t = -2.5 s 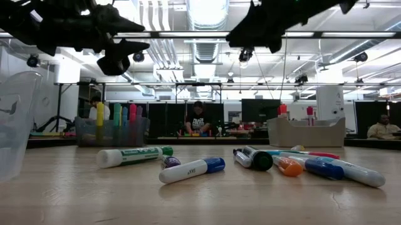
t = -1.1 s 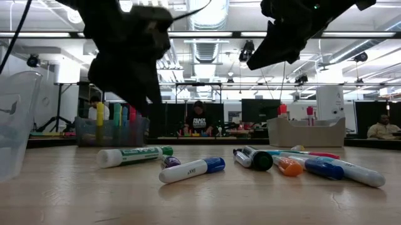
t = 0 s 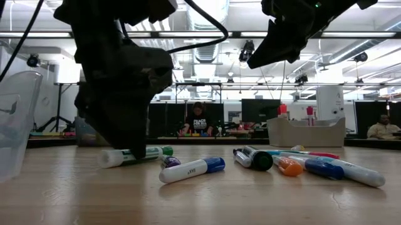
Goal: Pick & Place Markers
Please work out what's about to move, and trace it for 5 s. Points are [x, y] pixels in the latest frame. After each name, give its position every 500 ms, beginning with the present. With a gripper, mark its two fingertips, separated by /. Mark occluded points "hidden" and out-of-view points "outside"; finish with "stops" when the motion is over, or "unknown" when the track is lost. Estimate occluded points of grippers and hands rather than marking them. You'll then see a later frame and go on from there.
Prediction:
white marker with green cap: [135, 156] [150, 115] [164, 74] [173, 24] hidden hidden hidden hidden hidden [197, 0] [214, 16]
robot's left gripper: [128, 155]/[138, 151] [132, 153]/[135, 152] [158, 100]/[161, 99] [172, 19]/[175, 15] outside outside outside outside outside outside outside
robot's right gripper: [248, 66]/[249, 68] [246, 64]/[248, 66] [232, 40]/[234, 44] outside outside outside outside outside outside outside outside

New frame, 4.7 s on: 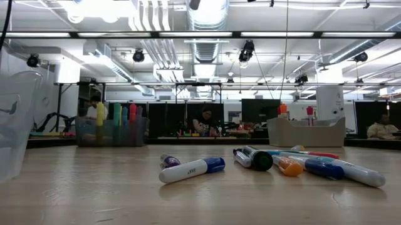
white marker with green cap: [197, 0] [226, 26] [259, 53] [288, 78] [310, 96] [309, 100] [322, 114] [328, 121] [330, 123] stops
robot's left gripper: outside [178, 5]/outside [171, 33]/[172, 28] [170, 35]/[171, 29] [168, 39]/[168, 34] [168, 39]/[168, 33] [166, 42]/[166, 37] stops
robot's right gripper: outside [223, 5]/[225, 9] [254, 36]/[258, 37] [285, 61]/[289, 62] [305, 78]/[310, 78] [303, 84]/[308, 84] [317, 98]/[322, 98] [324, 105]/[329, 104] [326, 106]/[331, 106] stops

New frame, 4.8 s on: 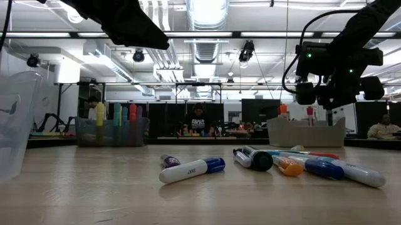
robot's left gripper: [165, 45]/[165, 40] [165, 45]/[165, 41] [165, 45]/[165, 40] [165, 45]/[165, 40] [165, 45]/[165, 41] [165, 45]/[164, 40] [165, 45]/[164, 40] [164, 49]/[164, 44] [175, 28]/[177, 19] [179, 19]/[181, 10] [178, 23]/[179, 13]
robot's right gripper: [324, 108]/[330, 108] [325, 109]/[331, 109] [324, 109]/[333, 108] [323, 109]/[332, 108] [317, 101]/[326, 100] [311, 94]/[321, 92] [308, 84]/[316, 83] [271, 19]/[272, 23] [259, 19]/[258, 25] [262, 16]/[260, 23] outside

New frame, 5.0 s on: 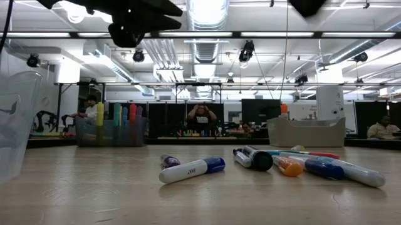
white marker with dark green cap: [256, 157] [256, 157] [256, 157] [246, 157] [226, 156] [226, 156] [226, 156] [230, 155] [241, 151] [260, 97] [275, 101]
white marker with black cap: [254, 153] [254, 153] [254, 153] [257, 152] [262, 152] [263, 152] [263, 152] [265, 152] stops
white marker with purple cap: [242, 158] [242, 158] [242, 158] [229, 159] [204, 159] stops
white marker with teal cap: [286, 155] [286, 155] [286, 155] [286, 155] [286, 155] [286, 155] [286, 155] [290, 155] [300, 154] stops
robot's left gripper: [178, 23]/[179, 13] [174, 27]/[174, 15] [167, 44]/[167, 34] [164, 43]/[163, 33] [165, 42]/[164, 31] [165, 41]/[164, 30] [163, 40]/[163, 29] [163, 42]/[162, 31] [162, 44]/[161, 33] stops
robot's right gripper: outside [265, 73]/[260, 74] [264, 134]/[248, 129] [260, 145]/[242, 139] [259, 161]/[244, 155] [197, 107]/[200, 115] [194, 135]/[203, 139] [201, 161]/[210, 161] [219, 155]/[221, 154] [244, 102]/[246, 101] [265, 103]/[268, 102]

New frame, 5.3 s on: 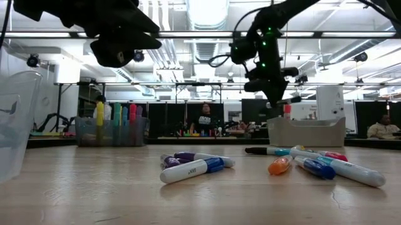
white marker with black cap: [268, 151] [268, 151] [268, 151] [268, 151] [268, 151] [268, 151] [264, 142] [255, 119] hidden hidden hidden
robot's left gripper: [157, 43]/[156, 30] [156, 41]/[155, 29] [156, 41]/[155, 29] [156, 41]/[155, 29] [156, 41]/[155, 28] [156, 42]/[155, 29] [156, 41]/[155, 28] [160, 34]/[160, 21] [165, 30]/[165, 18] [175, 2]/outside outside
robot's right gripper: [274, 107]/[277, 106] [280, 113]/[284, 112] [281, 110]/[290, 106] [261, 102]/[265, 102] [255, 116]/[257, 114] [265, 148]/[265, 143] [265, 161]/[265, 157] [250, 139]/[251, 138] [210, 45]/[210, 47] outside outside

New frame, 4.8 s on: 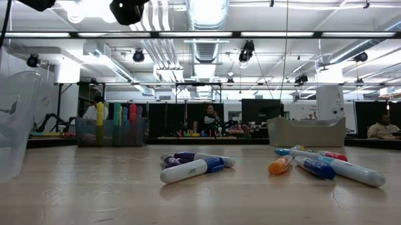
robot's right gripper: outside outside outside outside outside outside/[191, 0] [201, 9]/[202, 19] [245, 73]/[249, 79] [279, 139]/[283, 137] [288, 155]/[292, 152] [261, 154]/[265, 153]

